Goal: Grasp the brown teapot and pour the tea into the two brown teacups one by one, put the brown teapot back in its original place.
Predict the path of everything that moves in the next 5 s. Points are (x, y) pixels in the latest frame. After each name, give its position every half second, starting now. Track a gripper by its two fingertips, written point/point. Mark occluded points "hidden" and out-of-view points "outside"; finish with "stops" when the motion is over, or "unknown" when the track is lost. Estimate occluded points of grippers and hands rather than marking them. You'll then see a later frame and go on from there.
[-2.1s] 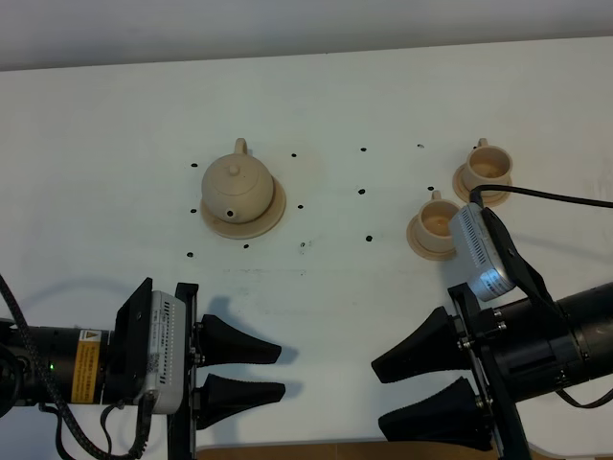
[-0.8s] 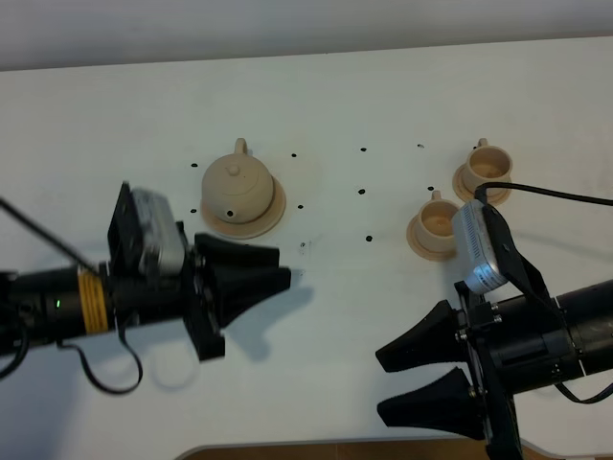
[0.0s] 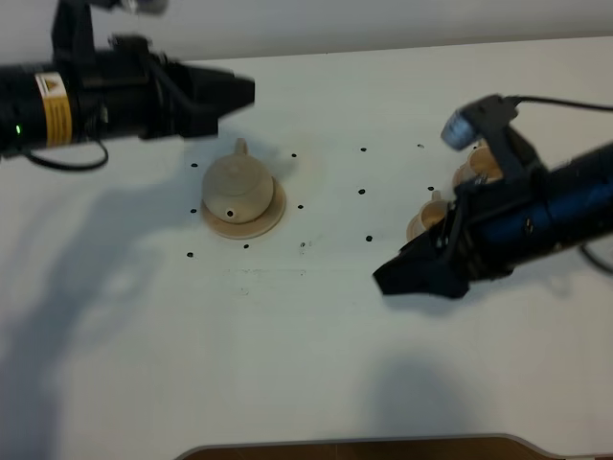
left gripper: (236, 80)/(254, 92) (174, 28)/(190, 43) (99, 3)/(114, 14) (102, 36)/(119, 44) (130, 84)/(150, 90) (158, 131)/(182, 135) (183, 121)/(205, 123) (208, 108)/(229, 109) (240, 100)/(262, 103) (230, 107)/(255, 111) (234, 117)/(255, 122)
right gripper: (375, 274)/(383, 287) (461, 270)/(489, 285) (541, 282)/(562, 300) outside outside outside outside outside outside outside outside

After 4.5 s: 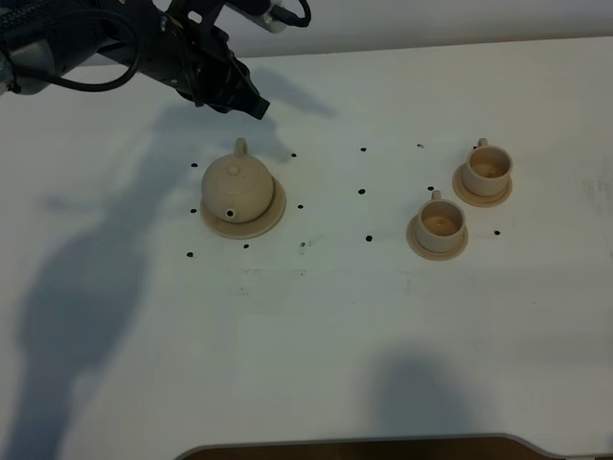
brown teapot: (238, 186) (238, 186) (238, 186) (238, 186) (237, 185) (230, 183) (223, 187) (221, 191) stops
large brown saucer: (243, 204) (243, 204) (243, 204) (243, 204) (243, 203) (240, 199) (234, 200) (232, 202) stops
left gripper: (230, 107)/(255, 111) (234, 118)/(255, 122) (238, 128)/(256, 134) (239, 136)/(254, 143) (226, 139)/(241, 145) (203, 143)/(222, 150) (183, 150)/(203, 158) (174, 162)/(195, 167) (164, 170)/(185, 175) (147, 159)/(167, 169) (147, 128)/(165, 137)

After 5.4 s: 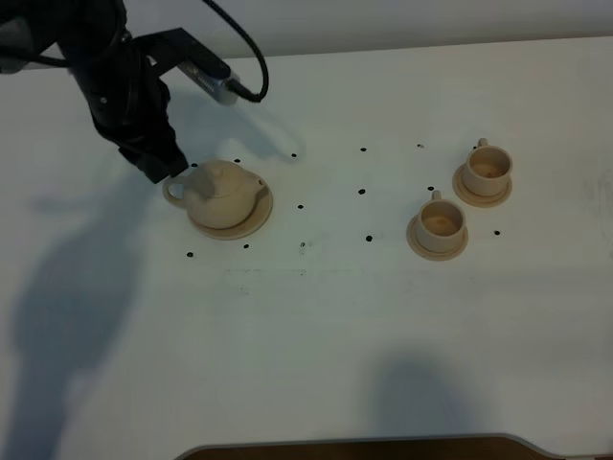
left gripper: (155, 176)/(168, 178) (136, 182)/(147, 191) (116, 188)/(127, 203) (129, 190)/(139, 206) (159, 185)/(168, 199) (173, 182)/(181, 197) (168, 186)/(173, 202) (166, 188)/(169, 205) (167, 187)/(169, 204) (173, 188)/(173, 201) (174, 189)/(173, 198)

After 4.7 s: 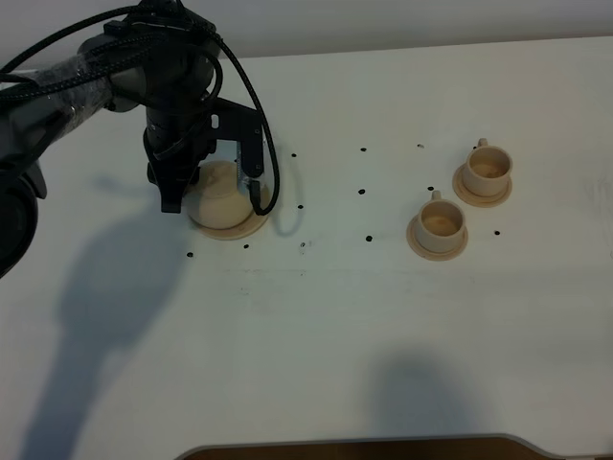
brown teapot: (219, 195) (220, 194) (221, 194) (223, 193) (228, 191) (252, 156) (329, 137) (373, 123) (397, 126) (417, 132) (415, 131)
left gripper: (173, 189)/(173, 199) (174, 189)/(173, 198) (175, 189)/(173, 196) (177, 188)/(176, 195) (181, 187)/(181, 194) (205, 159)/(206, 166) (286, 148)/(288, 154) (333, 138)/(336, 145) (355, 137)/(357, 144) (373, 137)/(375, 144) (372, 136)/(374, 143)

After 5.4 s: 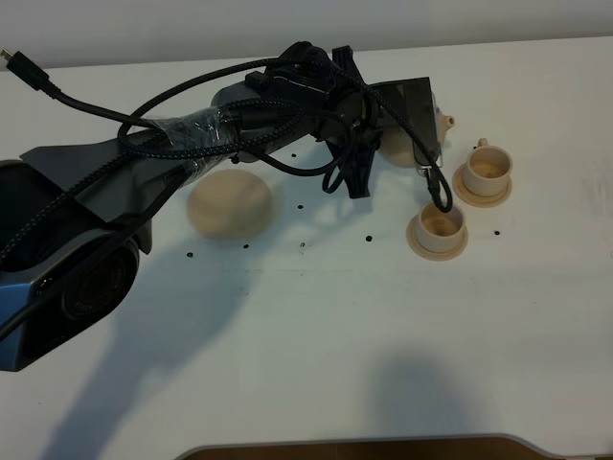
brown teapot: (410, 131) (409, 124) (423, 123) (436, 122) (451, 117) (451, 118) (447, 117) (454, 114) (463, 105) stops
left gripper: (367, 133)/(369, 140) (366, 119)/(366, 126) (380, 113)/(380, 120) (395, 109)/(394, 116) (412, 100)/(411, 107) (417, 95)/(415, 102) (415, 90)/(413, 97) (423, 86)/(420, 92) (432, 77)/(429, 83) (438, 73)/(434, 79) (439, 73)/(435, 79)

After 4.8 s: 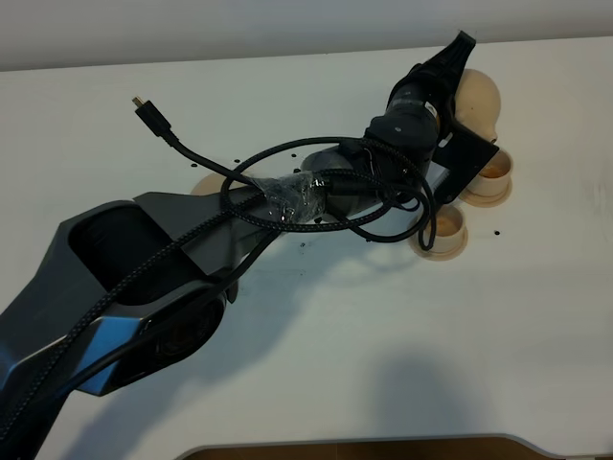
left gripper: (439, 74)/(435, 80) (439, 73)/(435, 78) (437, 71)/(434, 76) (436, 69)/(432, 74) (438, 67)/(434, 72) (440, 65)/(436, 70) (443, 63)/(439, 68) (443, 64)/(440, 69) (444, 65)/(441, 70) (434, 71)/(431, 77) (423, 77)/(420, 83)

